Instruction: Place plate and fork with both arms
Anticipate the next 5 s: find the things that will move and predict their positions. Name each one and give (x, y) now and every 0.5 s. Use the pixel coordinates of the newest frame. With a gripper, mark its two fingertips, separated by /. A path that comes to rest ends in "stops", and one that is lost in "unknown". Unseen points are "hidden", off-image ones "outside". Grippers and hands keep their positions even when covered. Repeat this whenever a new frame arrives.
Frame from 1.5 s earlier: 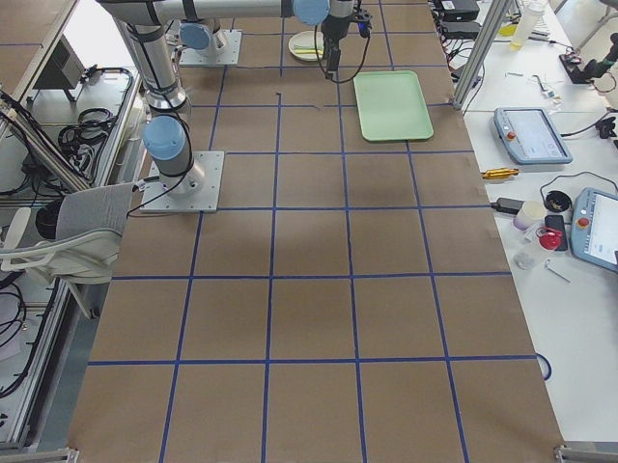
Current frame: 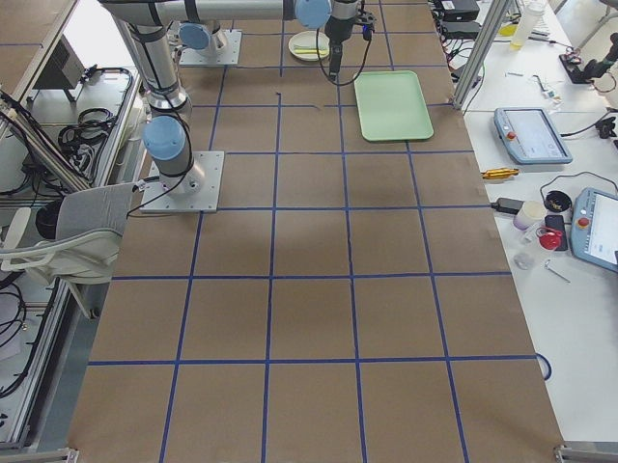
white round plate: (311, 45) (311, 45) (311, 45) (311, 45) (311, 45) (311, 45) (311, 45) (311, 45) (311, 45) (313, 43) (326, 35)
yellow plastic fork: (312, 51) (312, 51) (312, 51) (312, 51) (312, 51) (312, 51) (312, 51) (312, 51) (312, 51) (314, 49) (326, 40)
robot's left gripper: outside/(325, 2) outside/(324, 2) outside/(324, 1) outside outside outside/(322, 4) (313, 16)/(314, 25) (311, 25)/(310, 32) (310, 29)/(309, 32) (311, 29)/(311, 30) (324, 15)/(324, 15)

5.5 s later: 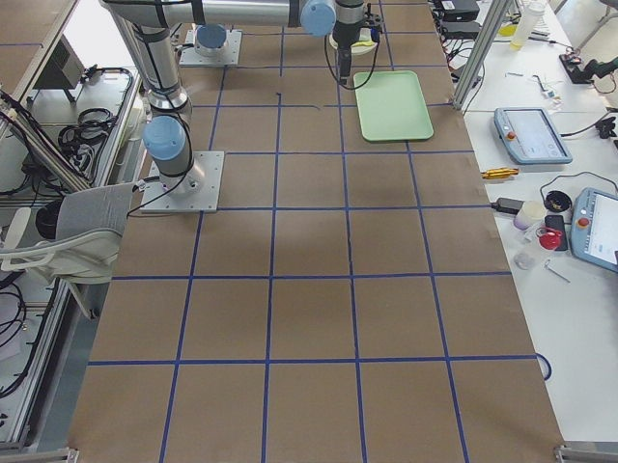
white round plate: (353, 39) (381, 71) (383, 90) (384, 99) stops
yellow plastic fork: (355, 44) (383, 77) (384, 95) (384, 103) stops
pale green spoon: (351, 40) (377, 71) (379, 90) (379, 99) stops
robot's left gripper: (349, 26)/(349, 26) (376, 57)/(376, 57) (378, 78)/(378, 78) (379, 82)/(379, 82) (381, 70)/(382, 75) (371, 42)/(373, 52) (366, 21)/(368, 31) (363, 18)/(365, 28) (359, 22)/(361, 32) stops
robot's right gripper: (341, 66)/(342, 84) (342, 65)/(343, 83) (342, 64)/(344, 83) (343, 64)/(345, 82) (356, 65)/(358, 84) (378, 76)/(381, 95) (389, 86)/(393, 103) (390, 92)/(392, 103) (385, 97)/(387, 106) (383, 100)/(385, 109) (382, 101)/(383, 110)

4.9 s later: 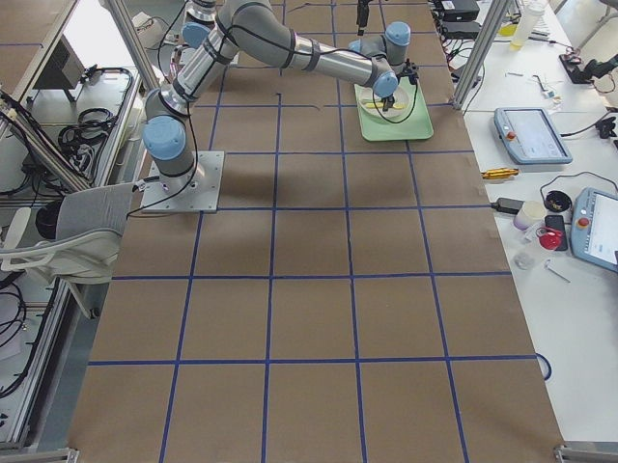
yellow plastic fork: (384, 105) (385, 106) (387, 109) (390, 116) (394, 123) (394, 127) stops
robot's left gripper: (358, 22)/(359, 33) (358, 22)/(359, 33) (358, 22)/(360, 32) (358, 20)/(360, 30) (358, 18)/(360, 29) (357, 19)/(359, 30) (357, 20)/(359, 30) (356, 18)/(358, 29) (349, 8)/(351, 19) outside/(338, 8) outside/(332, 8)
robot's right gripper: (382, 101)/(384, 109) (382, 105)/(383, 109) (383, 103)/(384, 106) (394, 96)/(394, 99) (392, 121)/(393, 124) (392, 129)/(393, 132) (392, 129)/(393, 132) (391, 120)/(394, 131) (378, 93)/(383, 111) (355, 71)/(359, 89) (344, 59)/(348, 78)

